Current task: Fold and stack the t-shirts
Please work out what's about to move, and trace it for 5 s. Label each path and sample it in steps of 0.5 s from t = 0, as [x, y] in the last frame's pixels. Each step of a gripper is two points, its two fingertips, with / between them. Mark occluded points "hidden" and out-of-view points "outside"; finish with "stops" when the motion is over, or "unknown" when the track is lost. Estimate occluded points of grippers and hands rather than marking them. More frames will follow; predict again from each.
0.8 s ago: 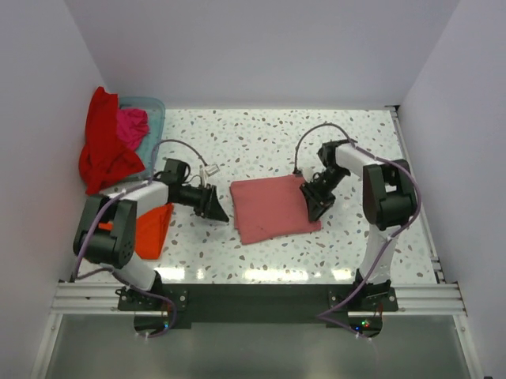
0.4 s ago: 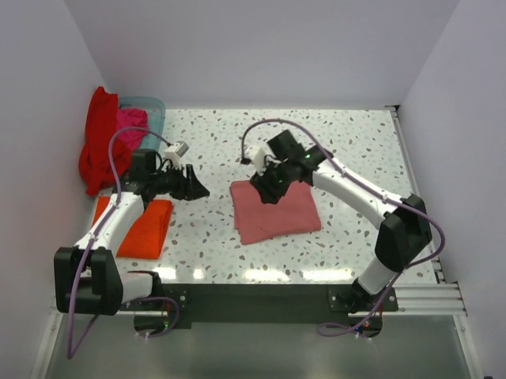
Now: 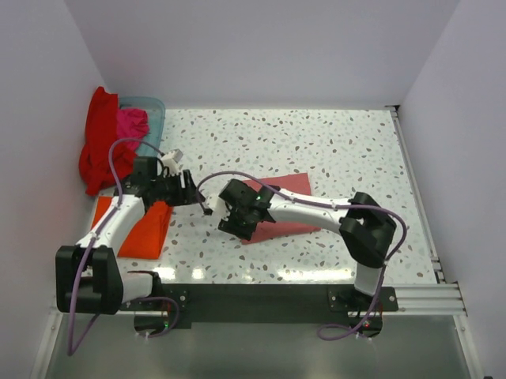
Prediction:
folded dusty pink t-shirt: [274, 208] [274, 208] [273, 209] [268, 211] [262, 214] [244, 213] [219, 206] [195, 199] [174, 210] [165, 207] [160, 204]
robot's left gripper: [192, 201]/[204, 198] [192, 207]/[206, 203] [209, 215]/[222, 207] [226, 218]/[237, 208] [238, 221]/[245, 212] [231, 210]/[232, 210] [205, 206]/[206, 207] [187, 193]/[188, 194] [162, 214]/[163, 214] [157, 202]/[158, 202] [150, 202]/[151, 202]
robot's right gripper: [240, 237]/[243, 226] [240, 242]/[243, 236] [239, 230]/[239, 230] [231, 225]/[231, 225] [225, 226]/[225, 226] [218, 243]/[225, 223] [250, 222]/[259, 201] [266, 228]/[274, 205] [271, 232]/[279, 208] stops

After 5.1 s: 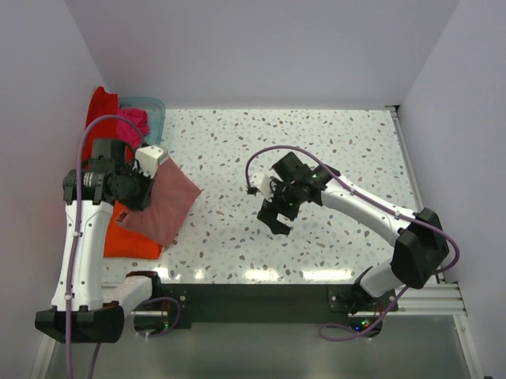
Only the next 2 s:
folded dusty pink t-shirt: [160, 204] [150, 211] [139, 213] [135, 221] [129, 223]
robot's left gripper: [148, 202]/[149, 202] [137, 209]/[138, 209] [118, 211]/[118, 211] [104, 222]/[105, 222] [82, 189]/[109, 199]

